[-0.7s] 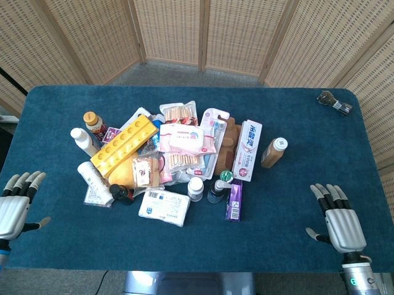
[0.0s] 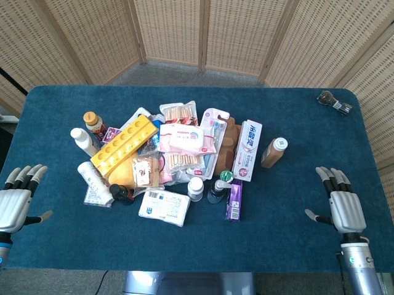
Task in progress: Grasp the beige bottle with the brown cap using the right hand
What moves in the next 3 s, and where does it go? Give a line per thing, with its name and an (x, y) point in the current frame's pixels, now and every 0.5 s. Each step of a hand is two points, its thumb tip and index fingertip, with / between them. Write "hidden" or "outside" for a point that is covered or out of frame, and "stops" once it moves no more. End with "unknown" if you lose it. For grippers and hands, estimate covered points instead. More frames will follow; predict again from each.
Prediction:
beige-brown bottle with white cap: (273, 153) (273, 153) (273, 153) (273, 153) (275, 152) (282, 145) (290, 136)
left robot hand: (51, 212)/(47, 167) (47, 218)/(41, 172) (42, 220)/(34, 174) (36, 220)/(27, 174) (35, 223)/(25, 176) (39, 224)/(30, 178) (41, 224)/(32, 179)
right robot hand: (306, 210)/(317, 168) (291, 186)/(306, 145) (275, 171)/(292, 134) (270, 163)/(285, 131) (272, 158)/(285, 136) (279, 150)/(294, 129) (287, 144)/(303, 120)

